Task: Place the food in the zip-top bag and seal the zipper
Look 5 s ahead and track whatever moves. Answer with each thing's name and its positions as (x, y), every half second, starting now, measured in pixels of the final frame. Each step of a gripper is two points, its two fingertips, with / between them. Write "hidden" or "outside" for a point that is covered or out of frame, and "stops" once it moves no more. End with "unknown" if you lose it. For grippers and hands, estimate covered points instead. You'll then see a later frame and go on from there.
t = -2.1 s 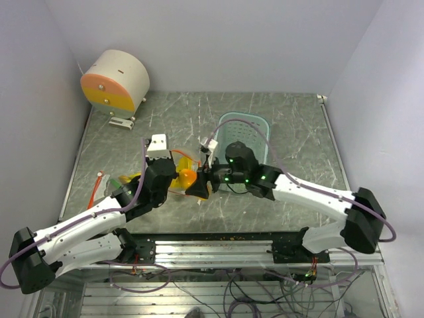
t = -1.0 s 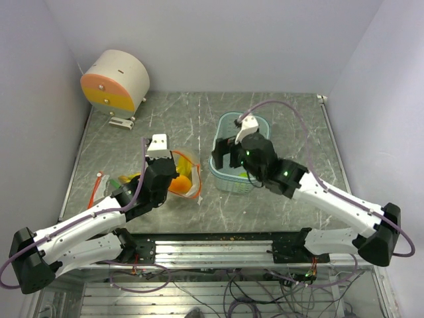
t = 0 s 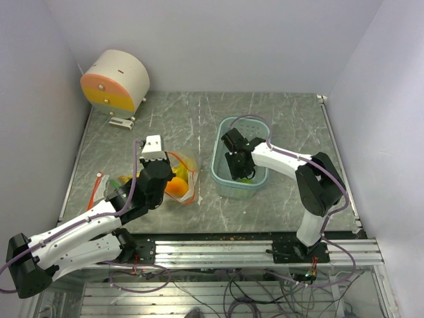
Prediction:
green lime: (244, 180) (243, 180) (242, 181) (246, 183) (243, 182) (227, 157) (209, 160) (190, 172) (185, 180) (182, 191) hidden
yellow-green fruit: (180, 173) (178, 175) (176, 178) (177, 178) (177, 178) (178, 176) hidden hidden (178, 163) (182, 173) hidden
robot's right gripper: (235, 178)/(240, 177) (232, 161)/(244, 159) (230, 177)/(252, 172) (233, 190)/(254, 184) (236, 184)/(249, 180) (227, 152)/(240, 148) (189, 192)/(197, 182) (173, 176)/(185, 168) (175, 173)/(196, 160) (184, 203)/(196, 182) (172, 202)/(180, 186)

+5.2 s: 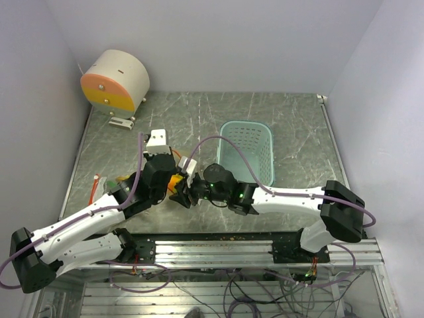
clear zip-top bag with red zipper: (176, 176) (176, 176) (180, 171) (182, 171) (183, 172) (184, 174) (185, 178) (185, 178) (183, 180) (180, 183) (180, 186)
orange fruit: (173, 184) (170, 183) (175, 179) (179, 179) (183, 179) (187, 181) (191, 185) (192, 185) (191, 187) (189, 189) (189, 191)
yellow-green fruit: hidden (175, 170) (182, 178) (184, 185) (183, 187) (182, 190) (183, 195) (183, 196) (181, 197) (179, 199) (178, 201)
yellow lemon: hidden hidden (172, 179) (165, 182) (167, 186) (168, 191) (168, 197) (168, 198) (166, 198) (162, 200) (161, 202)
robot's left gripper: (169, 152)/(169, 152) (168, 151)/(168, 151) (144, 151)/(169, 154) (152, 163)/(172, 173) (163, 167)/(178, 179) (161, 168)/(173, 177) (167, 171)/(174, 178) (177, 174)/(177, 174) (177, 173)/(177, 173) (167, 172)/(167, 172) (168, 175)/(168, 175)
robot's right gripper: (169, 197)/(173, 188) (169, 188)/(169, 187) (180, 172)/(180, 171) (180, 173)/(180, 172) (183, 167)/(183, 166) (183, 171)/(183, 170) (183, 172)/(183, 171) (183, 173)/(183, 172) (183, 174)/(183, 173) (184, 174)/(185, 167) (184, 176)/(184, 158)

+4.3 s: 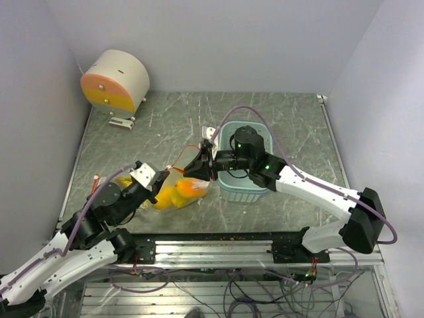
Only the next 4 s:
clear zip-top bag with red zipper: (180, 182) (180, 185) (180, 187) (180, 187) (180, 187) (173, 191) (172, 186) (165, 181) (151, 172)
orange fruit: (189, 188) (189, 191) (188, 193) (188, 193) (188, 193) (182, 192) (181, 187) (173, 182) (156, 167)
yellow-green fruit: (179, 198) (178, 200) (178, 202) (178, 202) (178, 202) (173, 204) (173, 200) (166, 197) (151, 185)
yellow lemon: (162, 199) (161, 202) (160, 204) (160, 204) (160, 204) (155, 209) (157, 207) (151, 204) (140, 197)
robot's left gripper: (169, 171)/(169, 171) (168, 174)/(168, 174) (167, 175)/(167, 175) (167, 175)/(167, 175) (167, 175)/(167, 175) (160, 175)/(160, 175) (153, 171)/(153, 171) (140, 165)/(140, 165) (142, 148)/(142, 148)
robot's right gripper: (183, 175)/(184, 170) (186, 178)/(188, 159) (173, 177)/(169, 163) (168, 178)/(164, 167) (165, 172)/(164, 169) (171, 165)/(171, 163) (191, 155)/(191, 153) (203, 148)/(204, 146) (206, 139)/(221, 124)

